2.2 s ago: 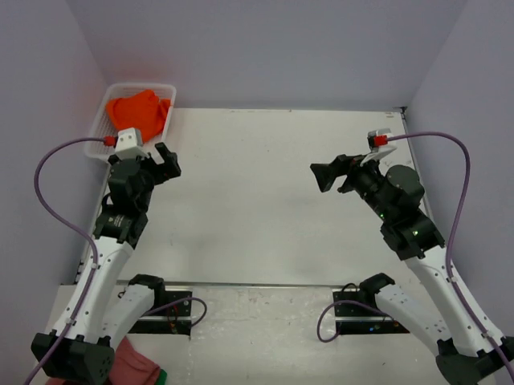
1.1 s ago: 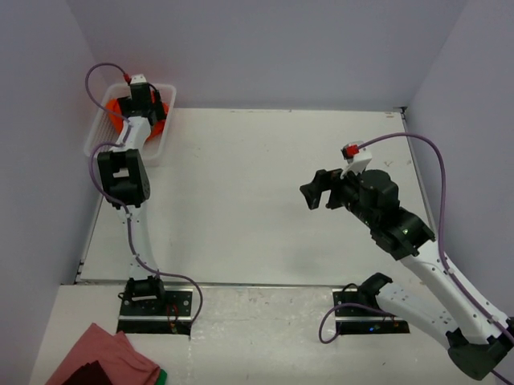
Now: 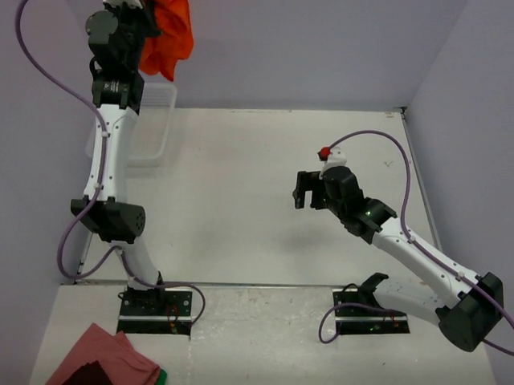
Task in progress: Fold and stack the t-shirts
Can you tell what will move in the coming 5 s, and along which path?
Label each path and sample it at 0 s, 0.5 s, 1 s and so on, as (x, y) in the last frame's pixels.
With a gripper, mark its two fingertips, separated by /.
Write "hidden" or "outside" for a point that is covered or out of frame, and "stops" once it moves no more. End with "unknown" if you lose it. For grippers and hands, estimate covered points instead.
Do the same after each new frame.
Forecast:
orange t-shirt: (165, 34) (244, 103) (255, 156) (257, 171) (257, 171) (258, 171) (261, 177) (264, 178) (262, 178) (252, 185) (241, 196)
robot's left gripper: outside (227, 49)/(227, 49) (222, 132)/(248, 135) (197, 156)/(226, 157) (198, 185)/(225, 187) (200, 202)/(225, 204) (211, 221)/(233, 222) (221, 224)/(228, 225) (219, 196)/(219, 196) (179, 162)/(179, 162) (135, 140)/(135, 140)
robot's right gripper: (294, 192)/(322, 189) (322, 172)/(353, 178) (299, 188)/(328, 187) (271, 201)/(290, 197) (266, 196)/(281, 193) (280, 194)/(280, 194) (281, 179)/(281, 179) (282, 178)/(282, 178) (295, 171)/(295, 171) (330, 138)/(330, 138) (340, 153)/(340, 153)

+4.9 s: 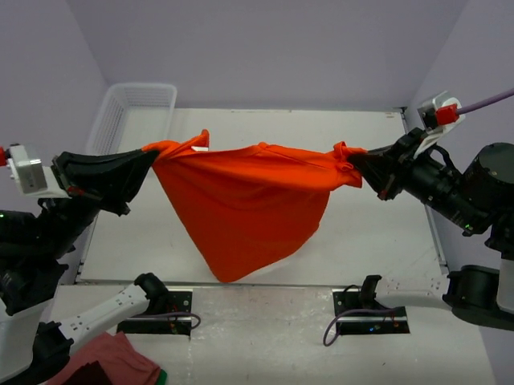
orange t-shirt: (245, 201) (230, 186) (268, 219) (277, 218) (281, 217) (286, 214) (286, 214) (286, 214) (287, 214) (284, 214) (282, 213)
robot's left gripper: (156, 147)/(156, 147) (167, 81)/(167, 81) (266, 123)/(272, 125) (221, 115)/(251, 119) (204, 196)/(223, 197) (213, 220)/(217, 220) (203, 242)/(218, 239) (201, 254)/(216, 250) (208, 254)/(211, 253) (208, 242)/(208, 242) (208, 234)/(208, 234)
robot's right gripper: (347, 153)/(347, 153) (343, 137)/(343, 137) (318, 186)/(318, 186) (333, 165)/(333, 165) (357, 164)/(357, 164) (344, 160)/(373, 167) (343, 149)/(372, 156) (335, 151)/(365, 157) (333, 151)/(363, 155) (316, 150)/(317, 150) (316, 187)/(316, 187)

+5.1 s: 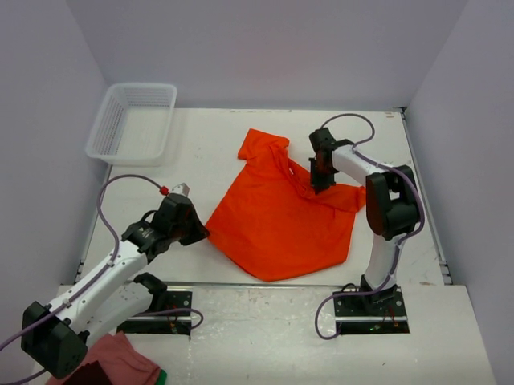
orange t-shirt: (282, 213) (276, 215) (266, 224) (265, 239) (240, 225) (239, 222) (239, 222) (236, 227) (232, 237) stops
robot's left gripper: (208, 233)/(208, 233) (216, 203)/(216, 203) (211, 178)/(211, 178) (213, 178)/(213, 178) (174, 172)/(174, 172) (178, 179)/(178, 179) (180, 183)/(180, 183) (179, 176)/(179, 176) (179, 177)/(179, 177) (176, 183)/(176, 183) (176, 185)/(176, 185)
robot's right gripper: (317, 191)/(317, 191) (307, 207)/(307, 207) (283, 240)/(283, 240) (271, 263)/(275, 262) (308, 196)/(331, 203) (304, 171)/(305, 172) (288, 169)/(288, 169) (280, 209)/(280, 209) (264, 254)/(264, 254) (282, 214)/(300, 217) (306, 218)/(318, 224)

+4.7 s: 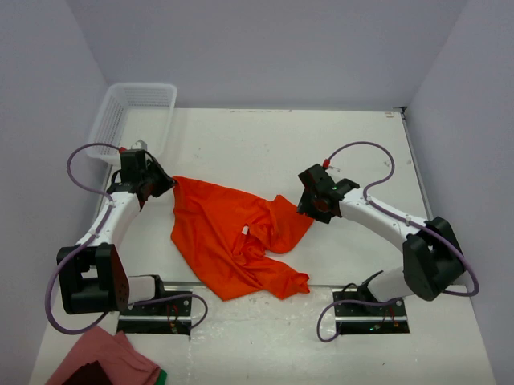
orange t-shirt: (235, 235) (235, 235) (240, 226) (245, 216) (254, 197) (286, 142) (298, 127) (285, 124) (305, 116) (296, 108) (289, 76)
robot's left gripper: (175, 183)/(175, 183) (176, 185)/(176, 185) (178, 188)/(178, 188) (178, 188)/(178, 188) (181, 155)/(181, 155) (171, 119)/(171, 119) (127, 85)/(127, 85) (134, 79)/(134, 79) (130, 80)/(130, 80) (166, 55)/(166, 55) (173, 20)/(173, 20)
robot's right gripper: (301, 212)/(315, 218) (307, 218)/(319, 224) (308, 215)/(315, 219) (311, 212)/(311, 212) (326, 115)/(326, 115) (388, 70)/(388, 70) (453, 33)/(453, 33) (454, 30)/(454, 30) (495, 40)/(495, 40) outside outside

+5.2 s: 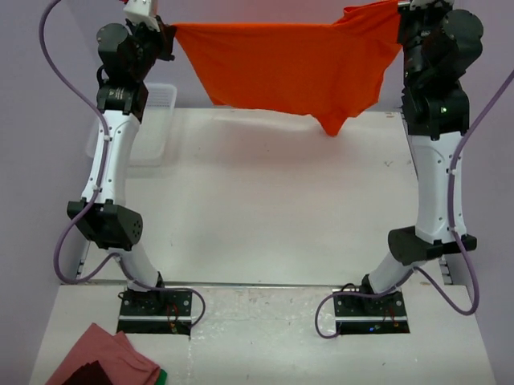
orange t-shirt: (293, 63) (325, 86) (284, 147) (304, 99) (315, 80) (310, 117) (311, 88) (303, 84) (278, 137) (288, 140) (296, 122)
robot's left gripper: (174, 27)/(174, 27) (132, 33)/(132, 33) (151, 26)/(151, 26) (188, 24)/(188, 24) (179, 38)/(179, 38) (160, 16)/(160, 16) (196, 18)/(196, 18) (192, 17)/(192, 17) (213, 167)/(213, 167) (198, 171)/(198, 171) (200, 44)/(200, 44)
robot's right gripper: outside outside outside outside (426, 4)/(426, 4) outside outside outside (328, 164)/(328, 164) (337, 187)/(337, 187) (388, 21)/(388, 21)

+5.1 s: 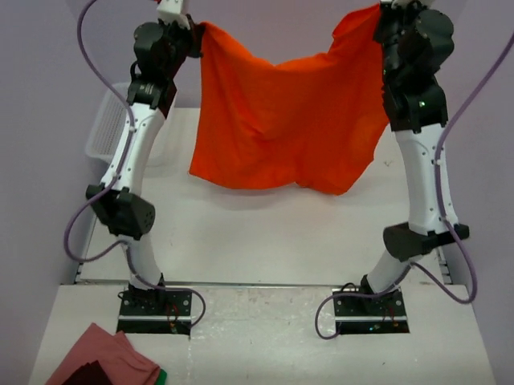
orange t-shirt: (296, 114) (307, 74) (337, 106) (291, 124) (296, 90) (297, 72) (269, 159) (269, 179) stops
robot's left gripper: (203, 26)/(203, 26) (176, 29)/(176, 29) (139, 46)/(139, 46) outside (184, 13)/(184, 13) (187, 56)/(187, 56) (195, 192)/(195, 192) (190, 204)/(190, 204) (178, 205)/(178, 205) (179, 203)/(179, 203) (182, 199)/(182, 199)
robot's right gripper: outside (415, 4)/(415, 4) outside outside outside (392, 34)/(392, 34) (329, 192)/(329, 192) (334, 229)/(334, 229) (339, 210)/(339, 210) (342, 193)/(342, 193) (334, 189)/(334, 189)

